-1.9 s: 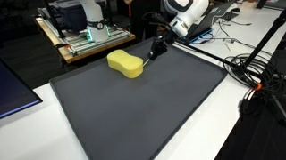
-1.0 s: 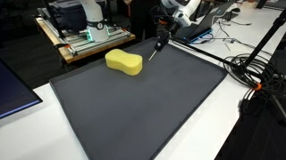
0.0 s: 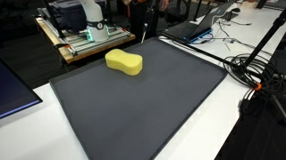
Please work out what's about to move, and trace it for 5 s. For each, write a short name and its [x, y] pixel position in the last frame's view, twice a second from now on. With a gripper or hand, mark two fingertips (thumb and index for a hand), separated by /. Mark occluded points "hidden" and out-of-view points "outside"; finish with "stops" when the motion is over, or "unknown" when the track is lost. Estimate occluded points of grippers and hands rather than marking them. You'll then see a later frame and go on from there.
gripper: [146, 31]/[146, 31] [146, 29]/[146, 29] [146, 18]/[146, 17] [135, 4]/[136, 4] outside outside outside [98, 17]/[101, 17] [114, 34]/[117, 34] [123, 43]/[125, 43] [125, 45]/[127, 45]

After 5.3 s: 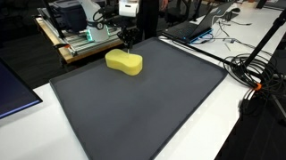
gripper: [128, 49]/[129, 48] [127, 53]/[128, 53] [126, 56]/[127, 55] [126, 57]/[127, 56] [125, 58]/[127, 57] [125, 59]/[127, 58] [125, 59]/[127, 58] [128, 55]/[129, 54] [132, 45]/[134, 44] [136, 38]/[137, 37] [138, 36]/[139, 36]

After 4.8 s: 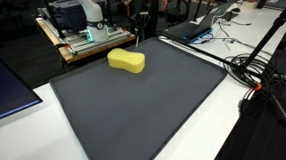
gripper: [137, 35]/[139, 35] [137, 40]/[138, 41] [136, 47]/[137, 47] [138, 48]/[139, 48] [140, 43]/[141, 44] [142, 40]/[142, 42] [145, 45]/[145, 46] [147, 47]/[147, 48] [149, 48]/[149, 49] [155, 34]/[155, 36] [150, 16]/[150, 18]

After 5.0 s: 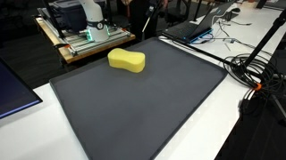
human hand on the left: [129, 3]/[126, 4] [129, 3]/[127, 5] [130, 3]/[127, 5] [136, 2]/[136, 3] [139, 1]/[141, 2] [133, 1]/[135, 3] [131, 2]/[131, 3] [129, 2]/[126, 4] stops
gripper: [150, 16]/[150, 18] [144, 10]/[145, 12] outside [126, 16]/[129, 15] [117, 31]/[120, 30] [109, 44]/[112, 42] [106, 48]/[108, 47] [105, 50]/[107, 49] [94, 52]/[96, 50] [89, 51]/[90, 49] [87, 50]/[89, 49]

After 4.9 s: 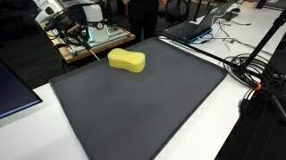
gripper: [88, 50]/[90, 49] [92, 45]/[94, 44] [89, 28]/[91, 26] [87, 24]/[89, 23] [95, 28]/[97, 27] [109, 28]/[111, 27] [113, 27]/[115, 27] [121, 29]/[122, 28] [127, 26]/[128, 26] [128, 23]/[128, 24] [129, 22]/[128, 22]

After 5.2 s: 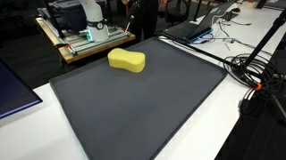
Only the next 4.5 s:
gripper: [131, 22]/[130, 22] [134, 22]/[133, 22] [146, 22]/[145, 22] [154, 19]/[153, 20] [158, 17]/[157, 17] [156, 15]/[155, 15] [155, 14]/[155, 15] [152, 15]/[152, 15] [155, 21]/[155, 21] [152, 25]/[153, 24]

